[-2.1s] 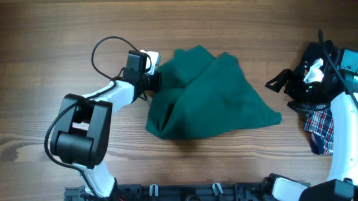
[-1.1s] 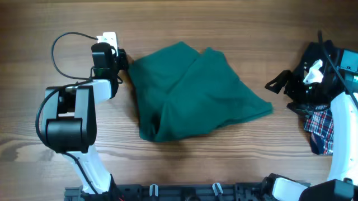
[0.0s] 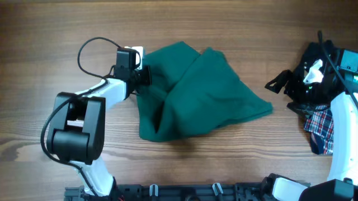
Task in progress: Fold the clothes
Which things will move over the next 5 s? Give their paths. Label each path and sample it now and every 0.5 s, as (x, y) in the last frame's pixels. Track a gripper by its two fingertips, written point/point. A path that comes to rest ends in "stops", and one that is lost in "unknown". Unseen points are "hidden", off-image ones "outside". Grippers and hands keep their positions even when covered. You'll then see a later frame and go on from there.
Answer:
green garment: (193, 94) (163, 80) (153, 78) (153, 78) (153, 78) (153, 78) (153, 78) (153, 78) (152, 78) (158, 80) (173, 83)
robot's left gripper: (146, 73)/(146, 73) (114, 58)/(114, 58) (110, 55)/(129, 54) (134, 67)/(151, 69) (134, 73)/(151, 74) (147, 79)/(147, 79) (129, 70)/(152, 72) stops
robot's right gripper: (267, 86)/(287, 104) (267, 86)/(287, 104) (265, 84)/(285, 101) (222, 74)/(242, 85) (220, 74)/(239, 84) (216, 78)/(225, 82) (219, 79)/(227, 83) (212, 91)/(212, 92) (197, 97)/(197, 97) (203, 108)/(203, 108) (236, 108)/(236, 108)

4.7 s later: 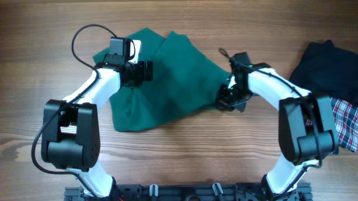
green garment: (163, 82) (180, 84) (179, 84) (178, 84) (178, 85) stops
robot's left gripper: (128, 68)/(152, 70) (128, 68)/(152, 70) (137, 80)/(146, 80) (143, 105)/(143, 105) (153, 124)/(153, 124) (167, 147)/(167, 147) (163, 98)/(175, 100) (119, 81)/(141, 76) (104, 82)/(129, 74) stops
robot's right gripper: (219, 109)/(219, 109) (243, 103)/(244, 104) (228, 75)/(247, 86) (226, 73)/(245, 83) (226, 73)/(244, 83) (226, 72)/(244, 83) (214, 57)/(233, 64) (191, 48)/(192, 48) (176, 44)/(176, 44) (180, 55)/(180, 55) (170, 60)/(174, 61)

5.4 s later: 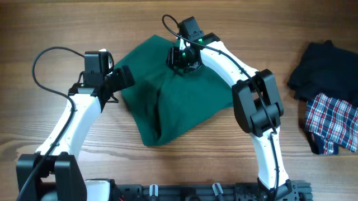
robot's right gripper: (167, 63)/(181, 65) (171, 62)/(184, 64) (168, 69)/(182, 68) (171, 68)/(182, 66) (167, 72)/(180, 68) (180, 70)/(180, 70) (196, 65)/(203, 64) (186, 63)/(198, 64) (195, 63)/(201, 64) (218, 64)/(218, 64) (242, 65)/(242, 66)

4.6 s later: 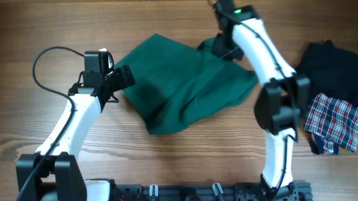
robot's left gripper: (105, 82)/(130, 73) (105, 81)/(129, 73) (118, 83)/(141, 77) (162, 100)/(162, 100) (163, 109)/(163, 109) (155, 99)/(155, 99) (138, 81)/(138, 81) (130, 75)/(130, 75) (157, 92)/(157, 92) stops
robot's right gripper: (228, 56)/(228, 56) (244, 68)/(244, 68) (236, 56)/(264, 63) (215, 58)/(215, 58) (202, 62)/(202, 62) (223, 61)/(223, 61) (223, 71)/(224, 71) (229, 64)/(229, 64) (222, 50)/(226, 51) (214, 54)/(215, 54) (217, 47)/(230, 50)

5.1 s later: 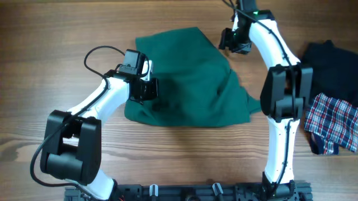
robot's left gripper: (157, 93)/(157, 93) (157, 95)/(157, 95) (157, 95)/(157, 95) (157, 94)/(157, 94) (153, 95)/(160, 94) (134, 103)/(147, 101) (135, 118)/(148, 114) (131, 117)/(146, 108) (138, 113)/(139, 113) stops
robot's right gripper: (220, 47)/(233, 50) (210, 52)/(220, 55) (221, 53)/(221, 53) (236, 29)/(237, 29) (235, 73)/(247, 77) (234, 76)/(259, 82) (234, 78)/(259, 85) (230, 77)/(255, 85) (238, 79)/(264, 91) (230, 104)/(252, 117) (228, 109)/(250, 121)

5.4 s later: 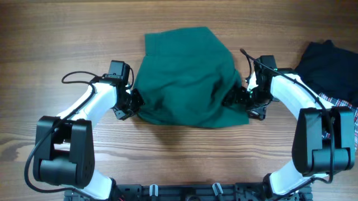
green garment: (191, 82) (189, 82) (192, 69) (195, 62) (195, 71) (188, 79) (186, 79) (186, 79) (184, 79) (184, 78) (187, 77)
robot's left gripper: (139, 112)/(139, 112) (139, 112)/(139, 112) (137, 86)/(137, 86) (130, 65)/(130, 65) (129, 64)/(129, 64) (127, 64)/(127, 64) (127, 64)/(127, 64) (127, 64)/(127, 64) (127, 64)/(127, 64) (127, 64)/(127, 64) (123, 45)/(123, 45)
robot's right gripper: (225, 105)/(246, 115) (234, 114)/(234, 114) (238, 83)/(238, 83) (254, 52)/(254, 52) (265, 50)/(269, 51) (270, 49)/(271, 49) (229, 97)/(240, 103) (221, 112)/(234, 118) (210, 108)/(223, 112) (216, 106)/(216, 106) (232, 35)/(232, 35)

